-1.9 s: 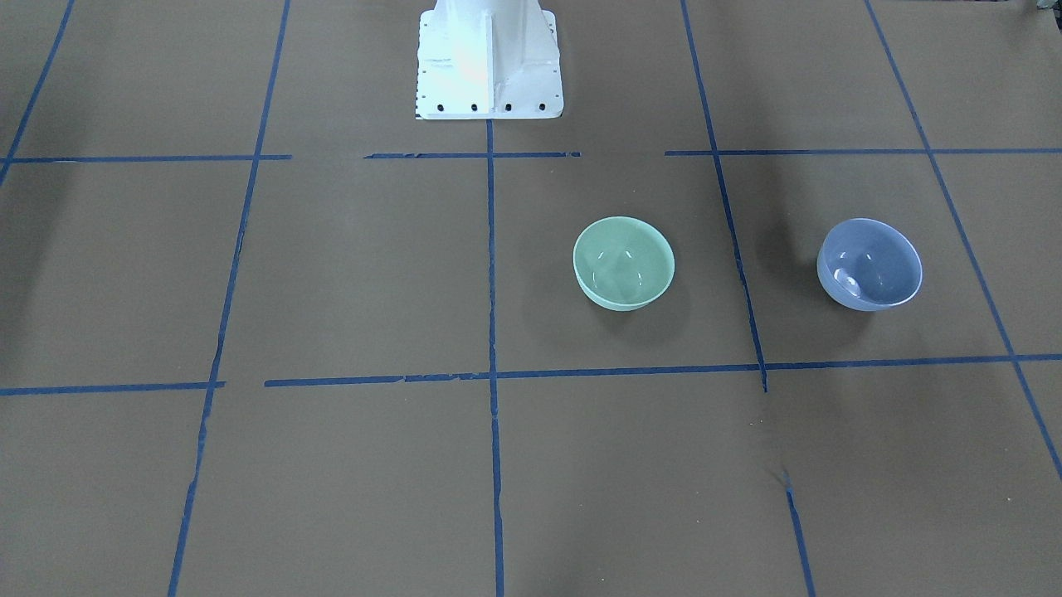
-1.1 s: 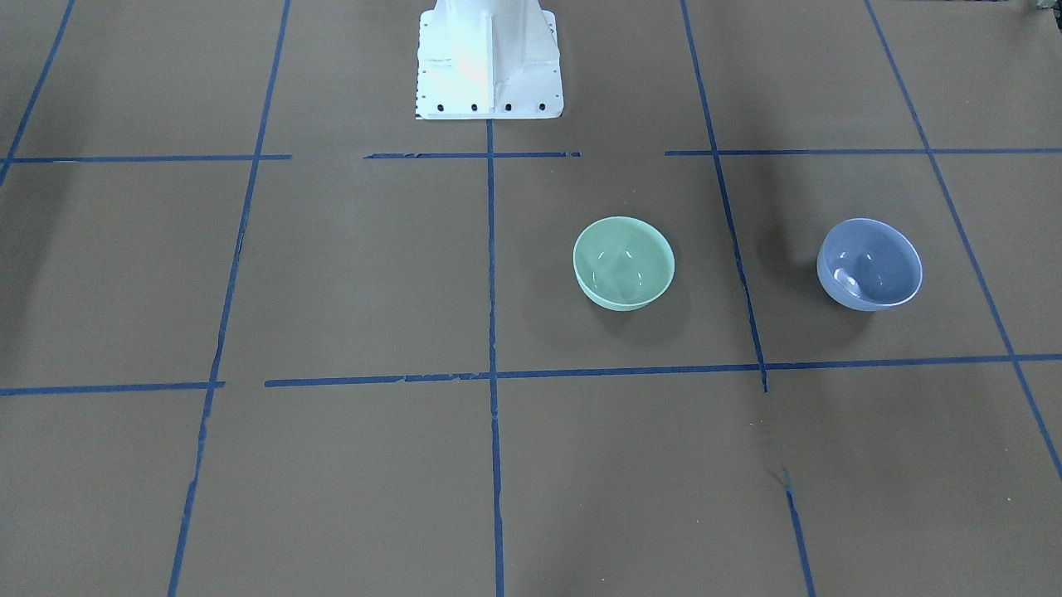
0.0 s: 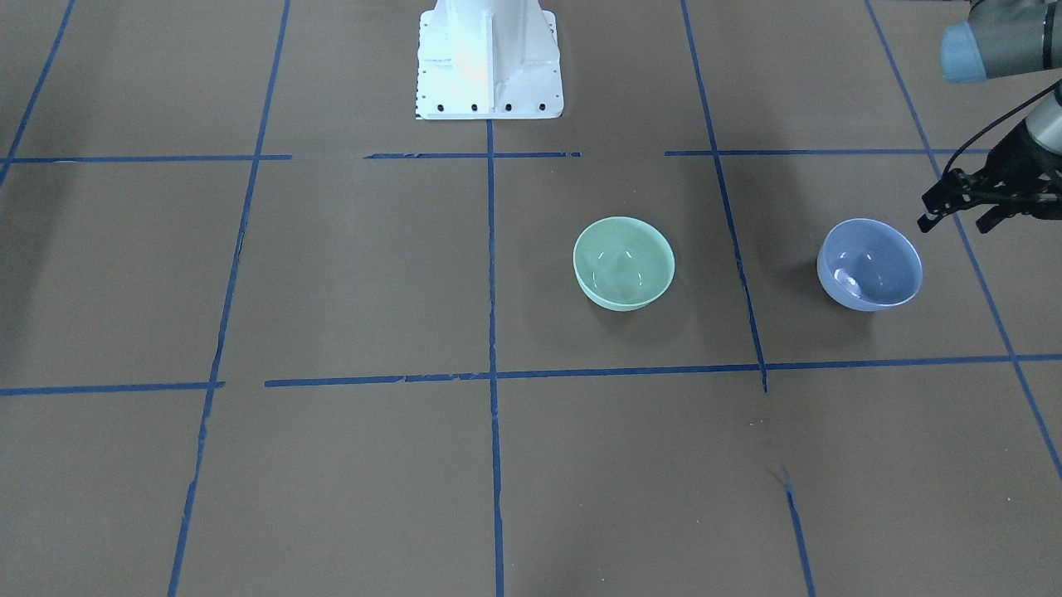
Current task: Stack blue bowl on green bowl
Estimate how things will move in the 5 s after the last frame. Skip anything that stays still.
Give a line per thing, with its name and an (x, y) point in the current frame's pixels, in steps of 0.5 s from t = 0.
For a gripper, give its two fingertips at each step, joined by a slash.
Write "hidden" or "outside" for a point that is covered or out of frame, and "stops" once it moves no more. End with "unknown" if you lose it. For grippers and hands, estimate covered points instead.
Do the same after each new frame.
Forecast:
blue bowl: (869, 265) (868, 264) (867, 263) (871, 259) (903, 235) (939, 204) (860, 187) (743, 192) (689, 213) (635, 234) (627, 252)
robot's left gripper: (976, 229)/(921, 227) (930, 250)/(879, 250) (921, 261)/(880, 261) (899, 262)/(896, 262) (940, 243)/(937, 243) (1011, 210)/(1007, 210) (919, 186)/(916, 186) (744, 199)/(741, 199) (680, 230)/(677, 230) (671, 234)/(667, 234) (691, 237)/(652, 235)

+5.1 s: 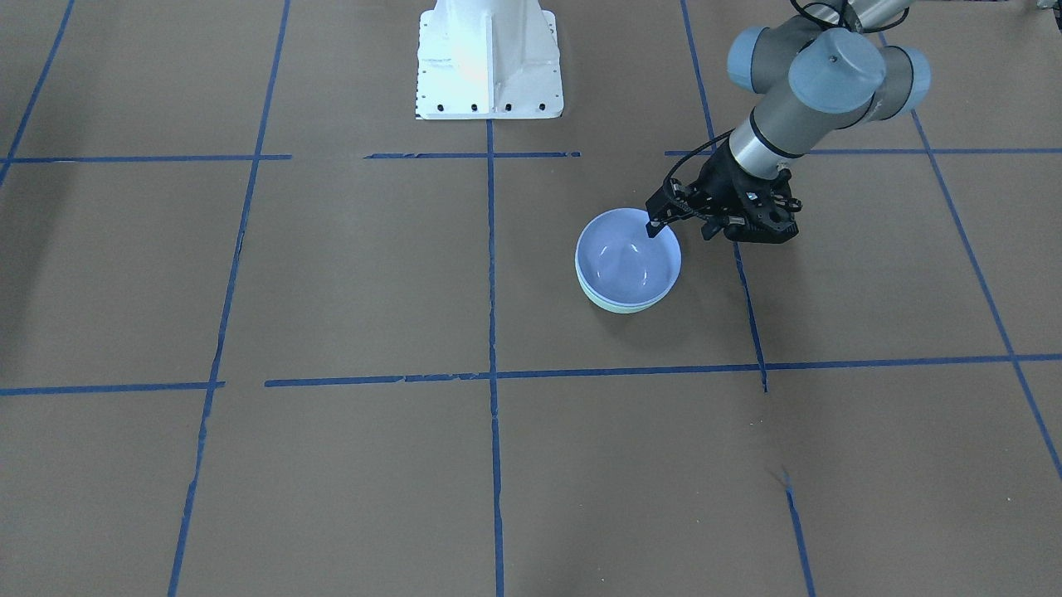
robot's left gripper: (697, 236)/(651, 233) (770, 252)/(712, 242) (967, 270)/(893, 253) outside/(1060, 224) outside outside stops

